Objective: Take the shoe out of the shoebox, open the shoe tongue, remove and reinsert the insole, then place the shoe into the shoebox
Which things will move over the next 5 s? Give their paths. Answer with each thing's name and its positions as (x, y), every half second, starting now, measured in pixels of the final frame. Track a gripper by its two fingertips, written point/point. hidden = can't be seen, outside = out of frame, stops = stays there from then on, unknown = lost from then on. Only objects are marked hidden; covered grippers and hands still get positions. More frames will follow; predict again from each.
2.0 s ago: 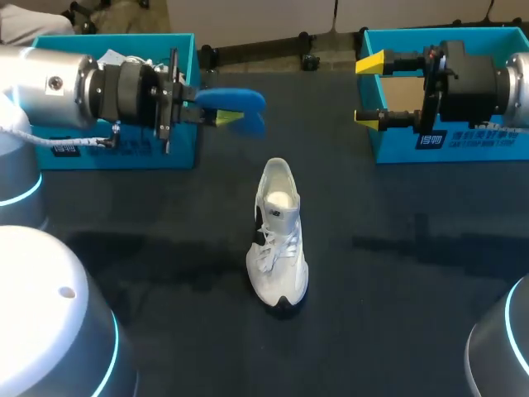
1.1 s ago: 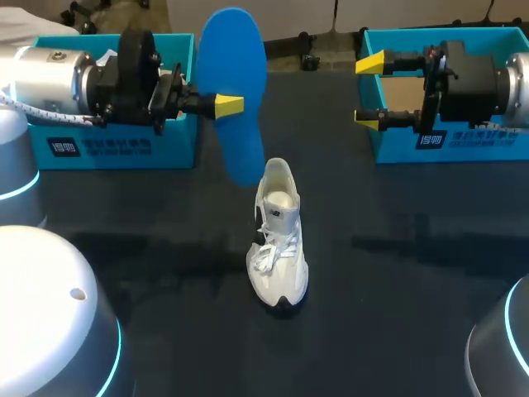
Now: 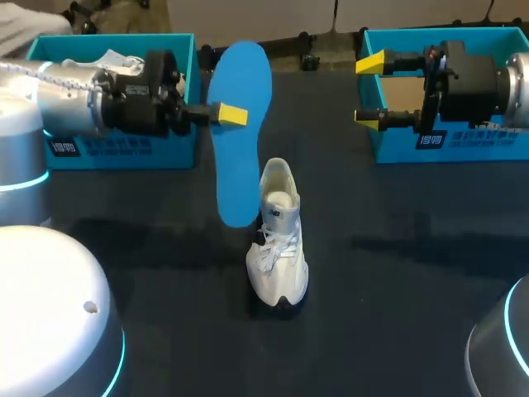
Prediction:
blue and black insole: (240, 131) (247, 140) (254, 149) (261, 148) stops
robot's left gripper: (247, 119)/(247, 118) (257, 133)/(256, 132) (260, 137)/(260, 135) (266, 129)/(266, 127) stops
robot's right gripper: (356, 72)/(355, 114) (354, 74)/(355, 115) (341, 70)/(353, 110) (319, 59)/(343, 98) (294, 59)/(330, 93) (273, 55)/(319, 82) (261, 67)/(317, 82) (247, 79)/(306, 86) (235, 92)/(295, 95) (230, 92)/(290, 93) (232, 106)/(291, 110)

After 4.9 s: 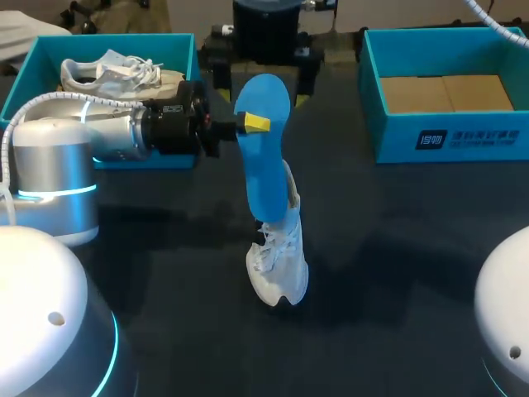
robot's right gripper: (233, 101)/(292, 105) (218, 106)/(277, 111) (238, 100)/(297, 108) (267, 98)/(322, 112) (287, 101)/(335, 119) (301, 104)/(338, 128) (311, 107)/(337, 134) (317, 105)/(336, 135) (325, 113)/(341, 143) stops

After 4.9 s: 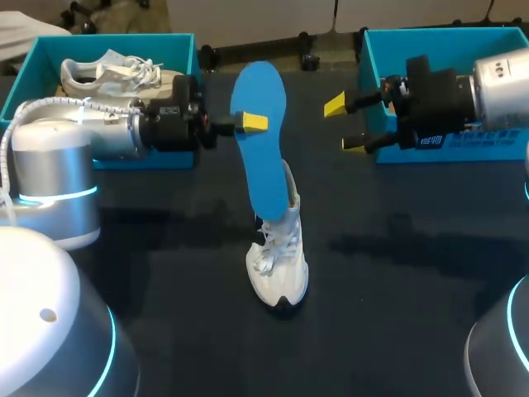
blue and black insole: (261, 137) (255, 127) (255, 121) (254, 112) (248, 106) (240, 102) (232, 98) (231, 101) (230, 104) (224, 102) (230, 103)
robot's left gripper: (267, 124)/(267, 123) (262, 125)/(262, 125) (264, 121)/(264, 121) (263, 122)/(263, 122) (252, 107)/(252, 109) (249, 105)/(249, 108) (241, 100)/(241, 104) (240, 99)/(240, 102) (239, 98)/(239, 101) (231, 98)/(231, 101) (238, 97)/(238, 100)
robot's right gripper: (326, 114)/(342, 143) (326, 113)/(342, 143) (325, 113)/(342, 143) (325, 113)/(342, 143) (325, 113)/(342, 143) (325, 113)/(342, 143) (325, 113)/(342, 143) (325, 113)/(342, 143) (325, 113)/(342, 143) (325, 113)/(342, 143) (307, 110)/(325, 141)

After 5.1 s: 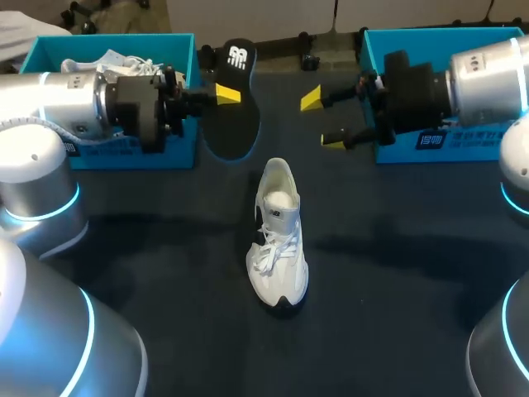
blue and black insole: (232, 103) (246, 102) (253, 107) (258, 110) (260, 112) (263, 115) (265, 113) (272, 107) (281, 98) (277, 85) (271, 76)
robot's left gripper: (240, 99)/(240, 101) (254, 97)/(254, 99) (263, 102)/(263, 105) (267, 101)/(267, 103) (269, 103)/(269, 105) (270, 104)/(270, 106) (271, 96)/(272, 113) (253, 84)/(253, 123) (224, 89)/(221, 130) (216, 105)/(205, 146) (222, 116)/(206, 155)
robot's right gripper: (301, 107)/(320, 138) (278, 106)/(297, 137) (263, 103)/(283, 134) (262, 114)/(272, 131) (263, 116)/(270, 128) (262, 120)/(266, 127) (262, 122)/(263, 123) (271, 117)/(272, 118) (282, 117)/(283, 117) (276, 106)/(276, 106) (270, 101)/(270, 101)

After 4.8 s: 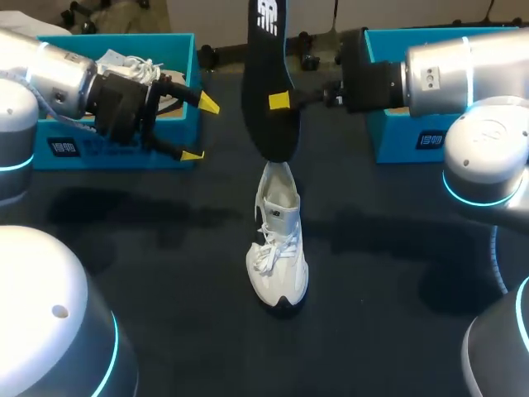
blue and black insole: (270, 76) (271, 75) (273, 74) (274, 74) (274, 73) (280, 82) (285, 91) (290, 98) (290, 103) (284, 107) (282, 110)
robot's left gripper: (218, 113)/(203, 153) (222, 116)/(206, 156) (222, 116)/(206, 155) (221, 117)/(205, 159) (219, 133)/(202, 177) (224, 145)/(208, 188) (236, 152)/(222, 193) (248, 153)/(234, 192) (259, 157)/(245, 195) (261, 161)/(246, 198) (262, 160)/(248, 196)
robot's right gripper: (270, 103)/(270, 103) (270, 101)/(270, 101) (270, 100)/(271, 100) (275, 106)/(275, 106) (275, 105)/(275, 104) (281, 111)/(282, 110) (286, 123)/(287, 122) (289, 125)/(289, 125) (292, 131)/(292, 131) (283, 134)/(283, 133) (282, 137)/(282, 136)

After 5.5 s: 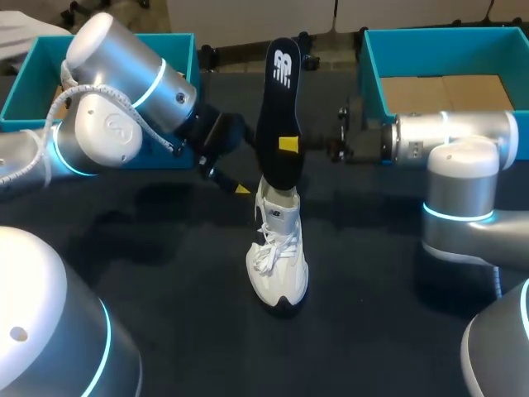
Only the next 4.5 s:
blue and black insole: (279, 117) (279, 121) (279, 124) (278, 128) (276, 133) (275, 141) (279, 154) (277, 166) stops
robot's right gripper: (280, 143)/(280, 143) (277, 148)/(278, 147) (278, 150)/(278, 149) (277, 152)/(277, 152) (276, 156)/(276, 156) (275, 165)/(275, 165) (279, 178)/(279, 177) (278, 192)/(278, 191) (278, 192)/(279, 189) (277, 182)/(279, 177)

